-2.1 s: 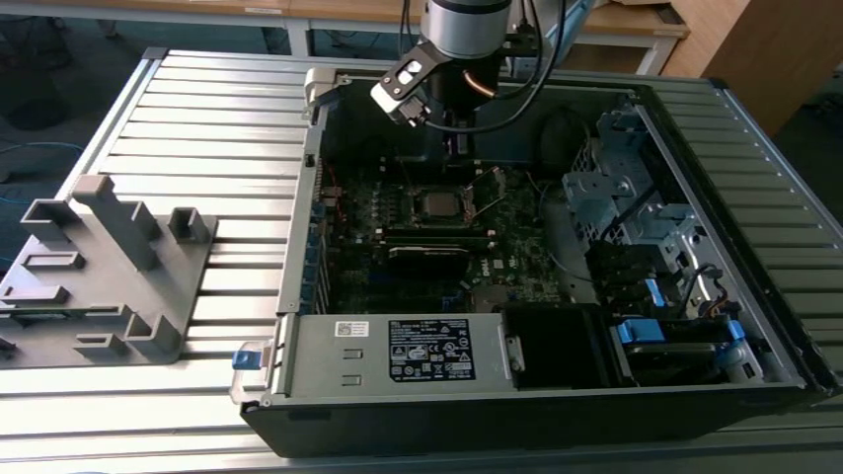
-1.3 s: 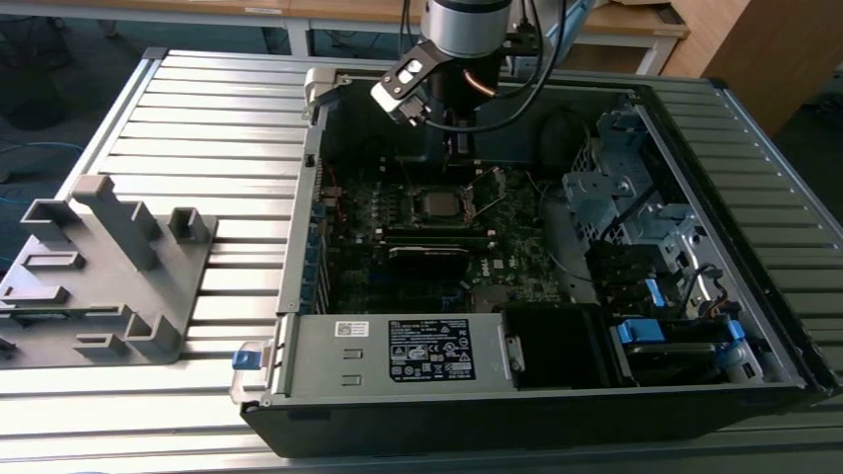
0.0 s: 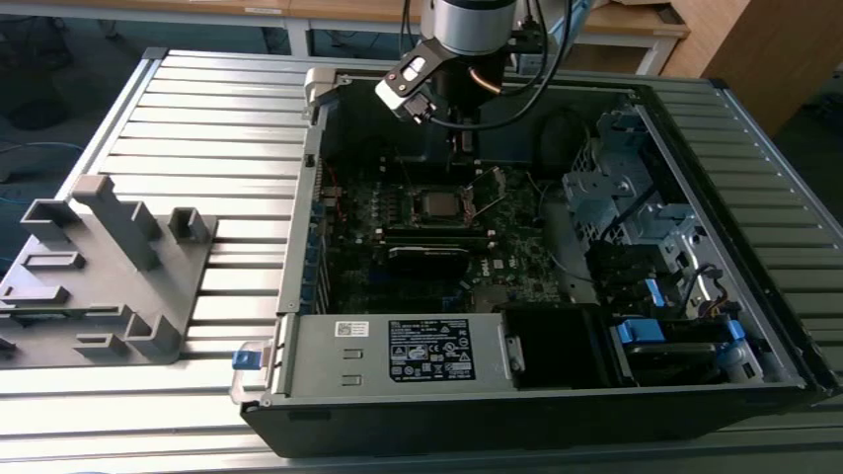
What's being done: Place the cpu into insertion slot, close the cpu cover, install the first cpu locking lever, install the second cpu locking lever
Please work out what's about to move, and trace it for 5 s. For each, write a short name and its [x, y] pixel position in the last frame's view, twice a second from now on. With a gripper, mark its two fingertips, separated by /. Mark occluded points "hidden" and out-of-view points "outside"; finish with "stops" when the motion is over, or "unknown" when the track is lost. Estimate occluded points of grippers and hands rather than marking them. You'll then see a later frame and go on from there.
gripper: [456, 175]/[456, 175] [457, 174]/[457, 174] [459, 174]/[459, 174] [465, 175]/[465, 174] [471, 175]/[471, 175] [474, 175]/[474, 175] [477, 175]/[477, 175] [477, 175]/[477, 175] [480, 175]/[480, 175] [490, 175]/[490, 175] [494, 175]/[494, 175]

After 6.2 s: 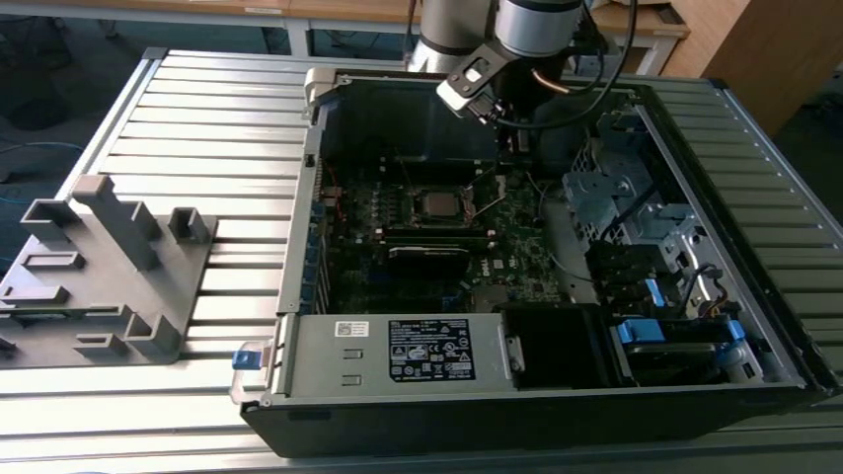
gripper: [502, 175]/[502, 175] [511, 175]/[511, 175] [518, 175]/[518, 175] [518, 175]/[518, 175] [517, 175]/[517, 175] [517, 176]/[517, 176] [518, 179]/[518, 179] [519, 183]/[519, 183] stops

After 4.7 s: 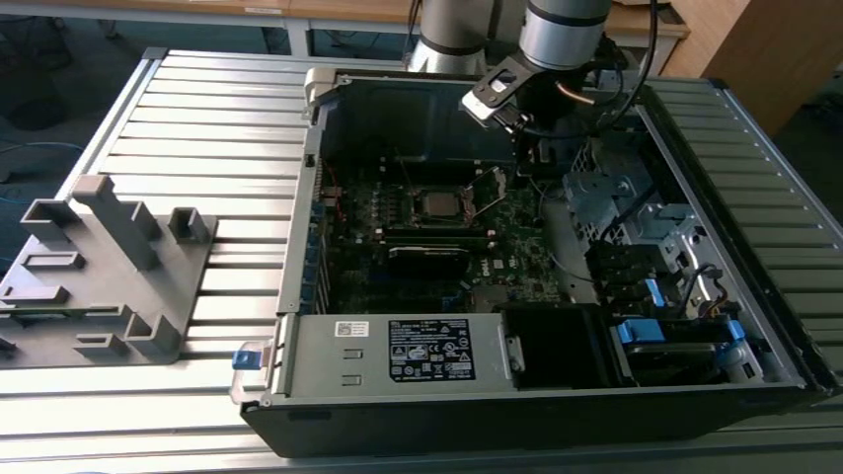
metal CPU socket cover: [486, 192] [486, 192] [486, 192] [486, 192] [482, 191] [479, 190] [471, 192] [463, 196] [455, 199] [446, 202] [441, 204]
gripper: [518, 187]/[518, 187] [518, 188]/[518, 188] [518, 189]/[518, 189] [516, 189]/[516, 189] [511, 189]/[511, 189] [503, 189]/[503, 189] [494, 189]/[494, 189] [488, 189]/[488, 189] [483, 189]/[483, 189] [476, 189]/[476, 189] [474, 189]/[474, 189]

